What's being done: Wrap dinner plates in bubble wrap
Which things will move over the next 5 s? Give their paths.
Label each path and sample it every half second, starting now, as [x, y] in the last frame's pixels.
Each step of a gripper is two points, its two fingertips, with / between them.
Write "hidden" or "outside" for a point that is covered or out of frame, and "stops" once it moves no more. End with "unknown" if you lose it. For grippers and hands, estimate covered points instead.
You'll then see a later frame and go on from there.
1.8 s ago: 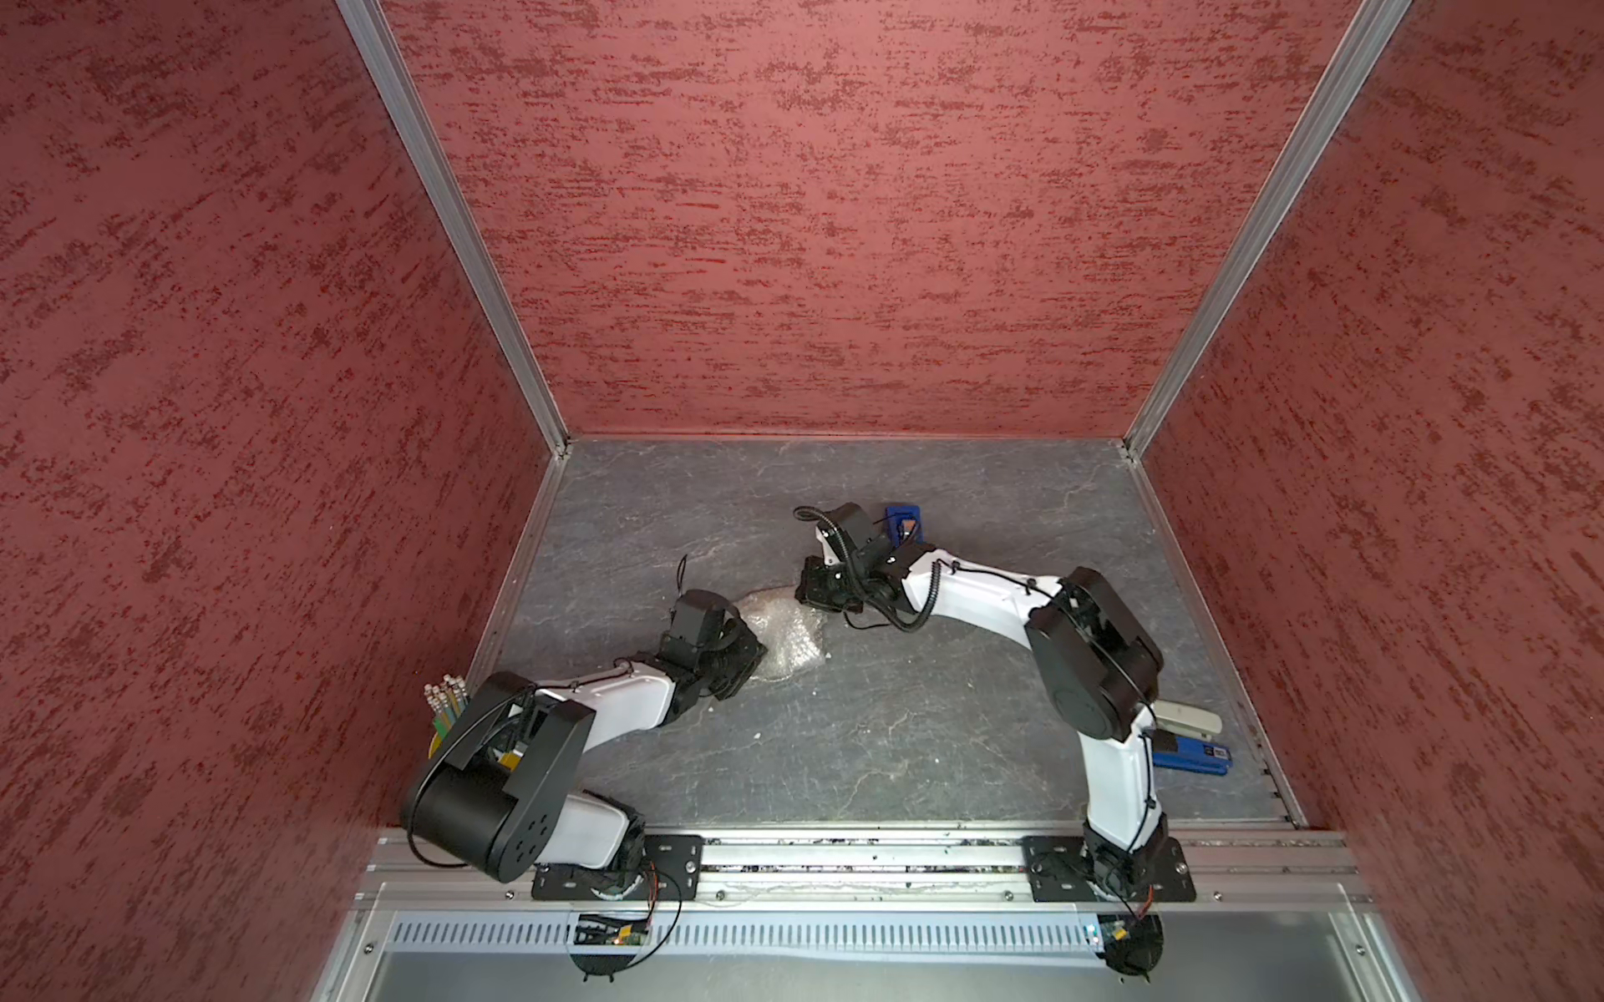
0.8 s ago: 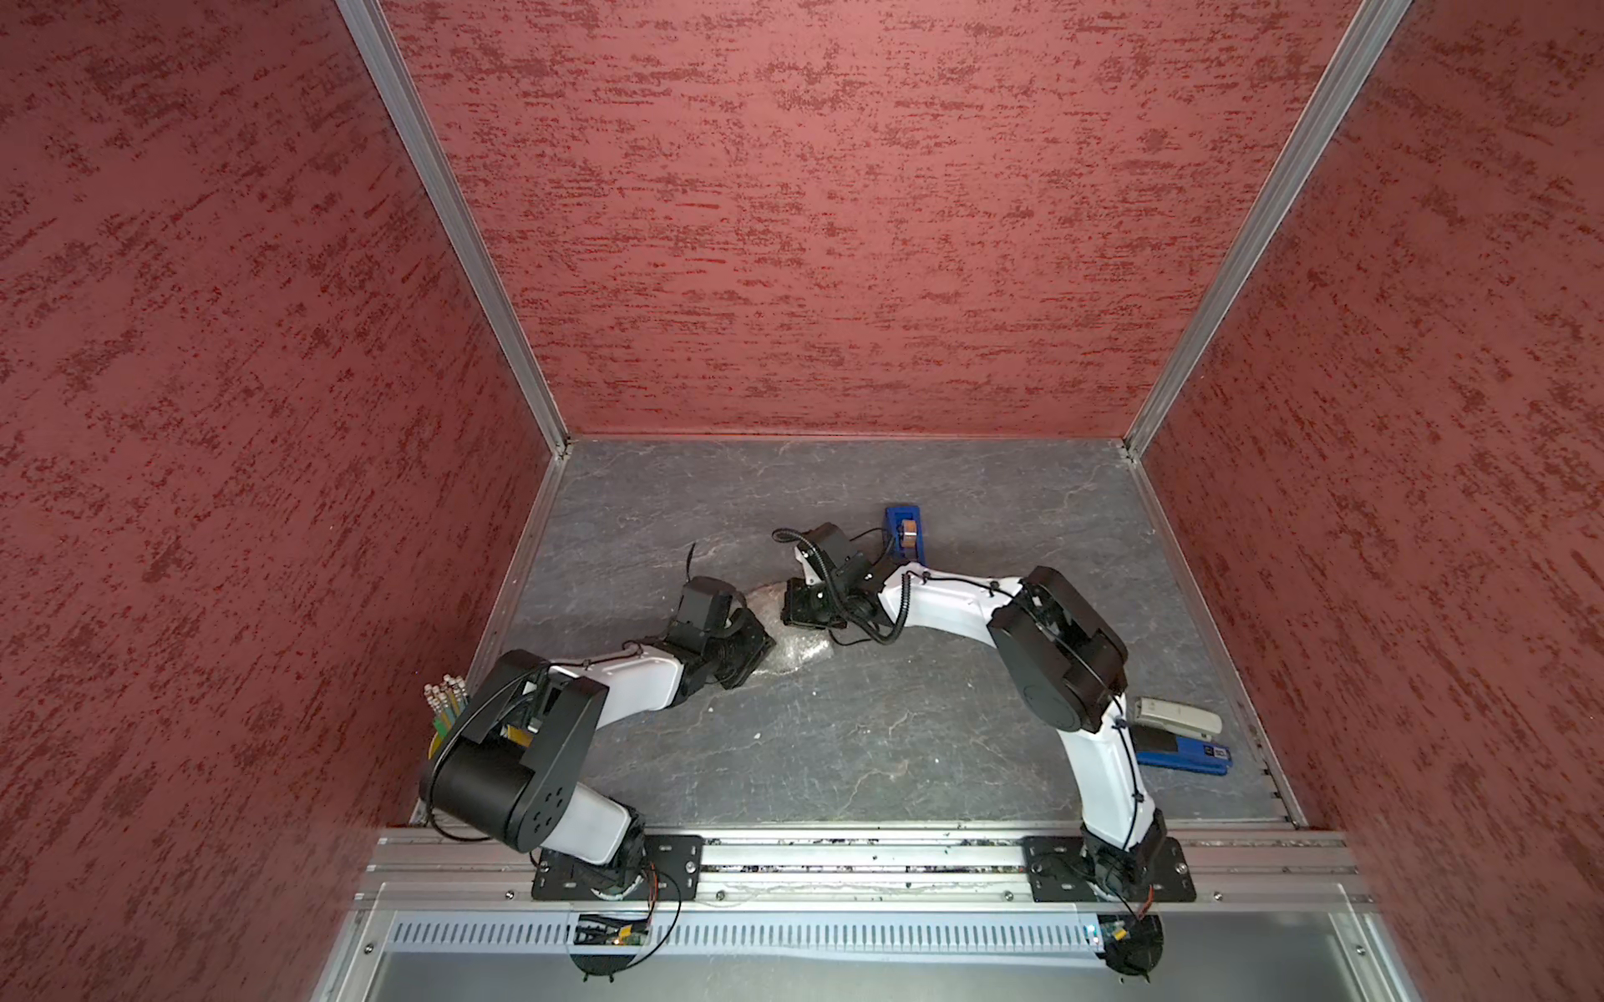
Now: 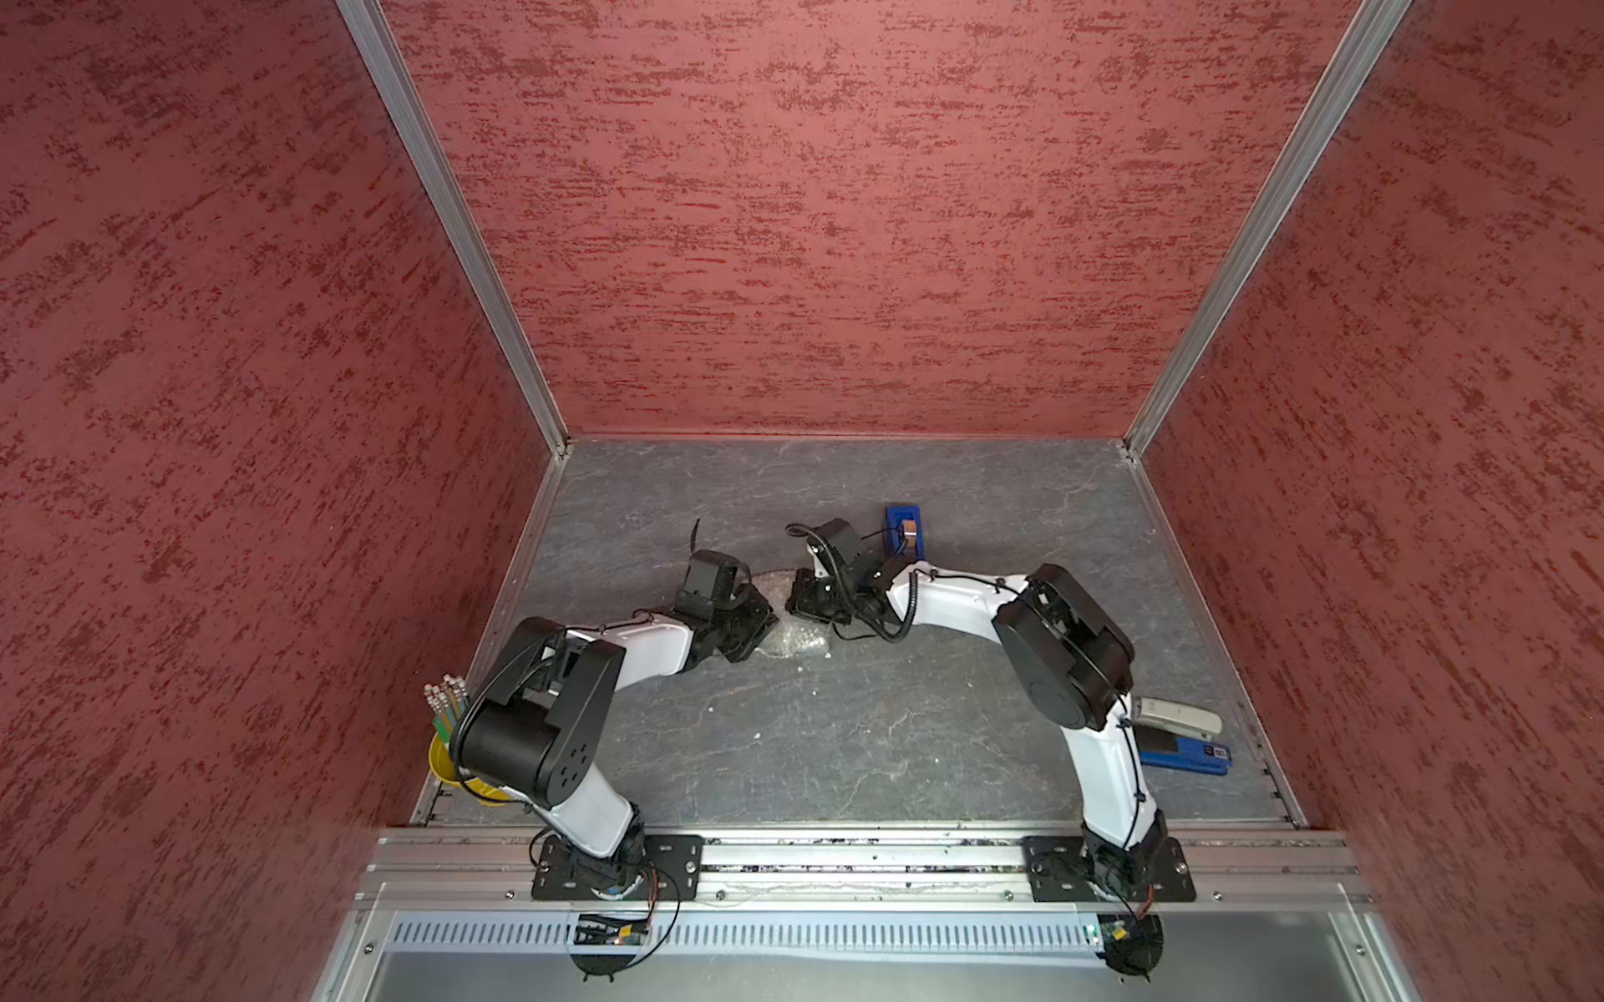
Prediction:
robot's left gripper: [776, 618]/[776, 618] [777, 621]/[777, 620] [783, 578]/[784, 578] [781, 586]/[781, 586] stops
robot's right gripper: [789, 603]/[792, 604] [788, 579]/[795, 580] [786, 583]/[791, 584] [787, 585]/[792, 586] [834, 511]/[866, 516] [917, 550]/[929, 558] [907, 553]/[915, 559] [909, 552]/[909, 552] [908, 549]/[908, 549] [910, 552]/[910, 552] [917, 576]/[917, 576]

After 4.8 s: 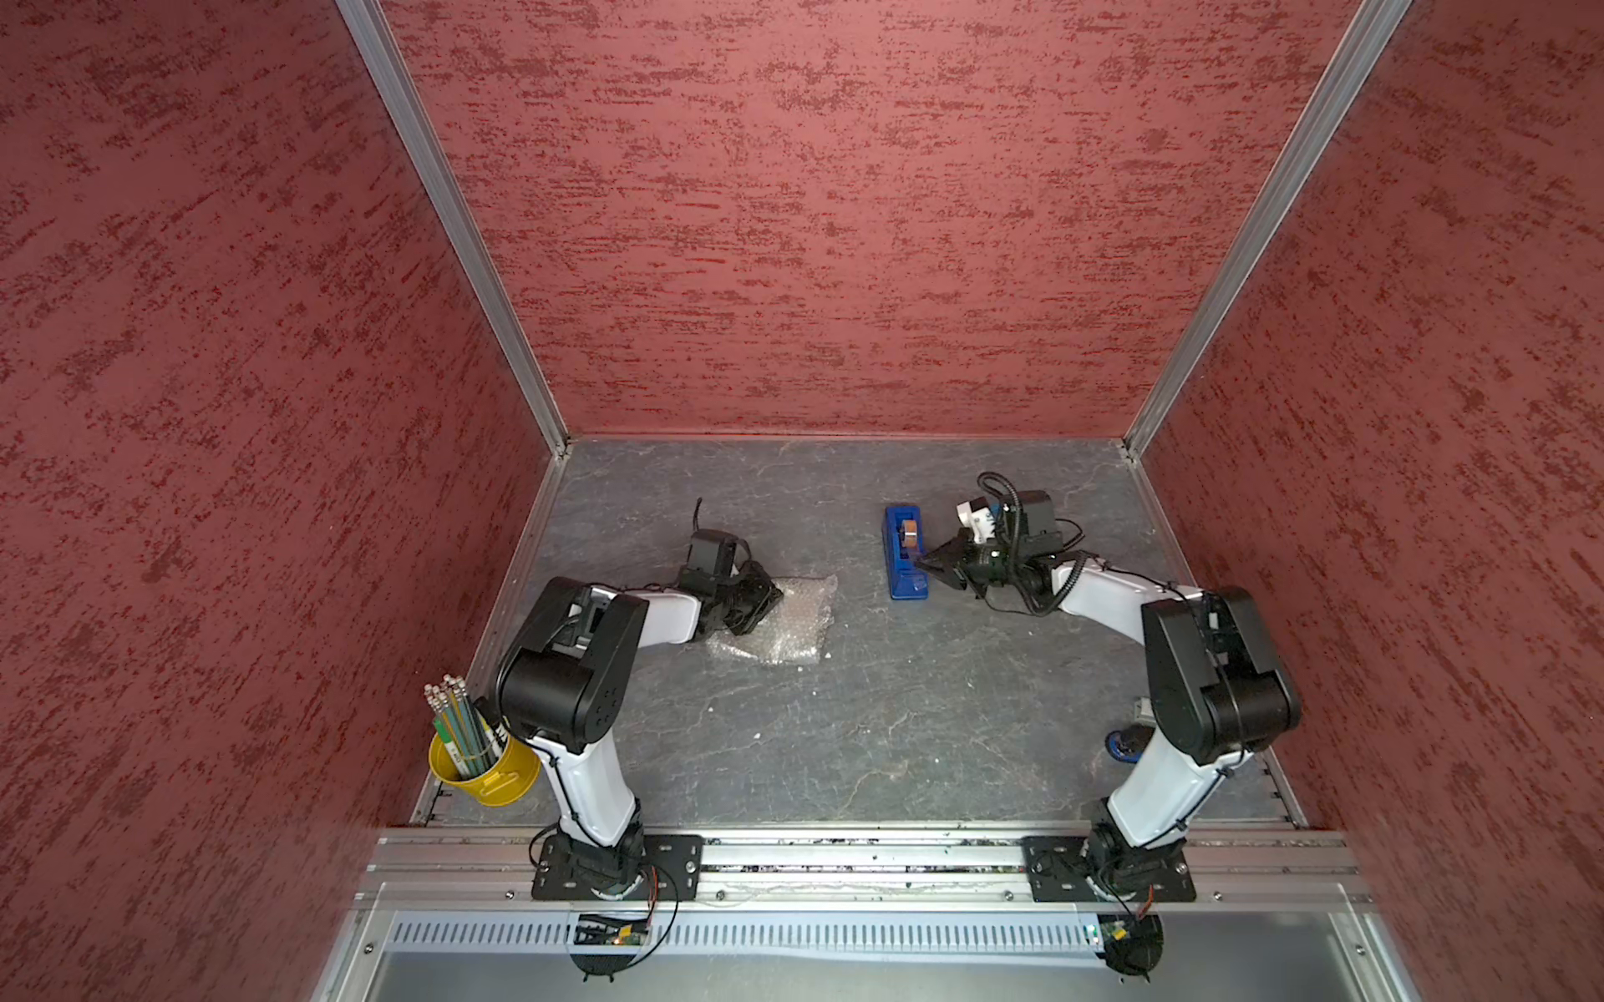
robot's right gripper: [914, 563]/[914, 563] [912, 583]/[912, 583] [912, 588]/[912, 588] [911, 594]/[911, 594] [913, 594]/[913, 594] [926, 587]/[926, 587] [918, 595]/[918, 595] [911, 600]/[911, 600] [913, 612]/[913, 612] [806, 610]/[806, 610] [791, 606]/[791, 606]

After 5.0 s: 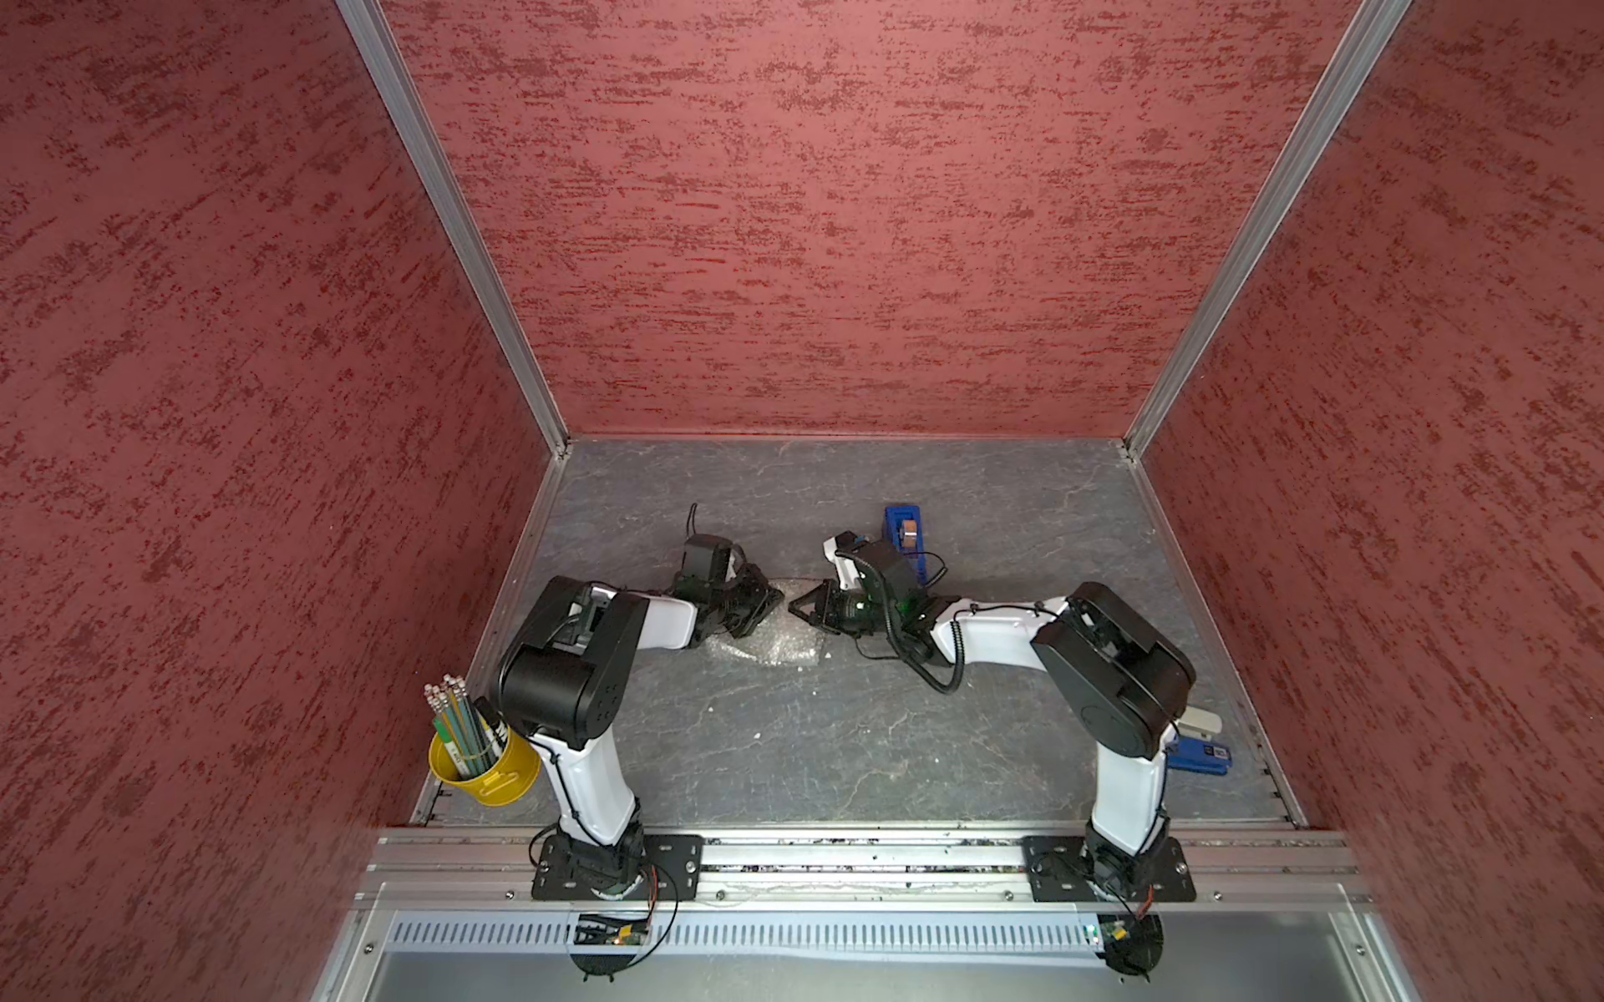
robot's left gripper: [782, 597]/[782, 596] [782, 597]/[782, 596] [782, 596]/[782, 596] [782, 597]/[782, 597] [783, 598]/[783, 598] [783, 599]/[783, 598] [783, 599]/[783, 599] [793, 585]/[818, 560] [670, 517]/[724, 493] [607, 600]/[664, 583] [617, 569]/[674, 559]
robot's right gripper: [791, 606]/[791, 606] [794, 588]/[794, 588] [801, 595]/[808, 597] [795, 569]/[812, 574] [796, 613]/[797, 614] [805, 589]/[807, 590] [809, 587]/[809, 588] [807, 531]/[823, 533] [963, 591]/[1026, 596] [1064, 593]/[1129, 609] [1058, 561]/[1117, 574]

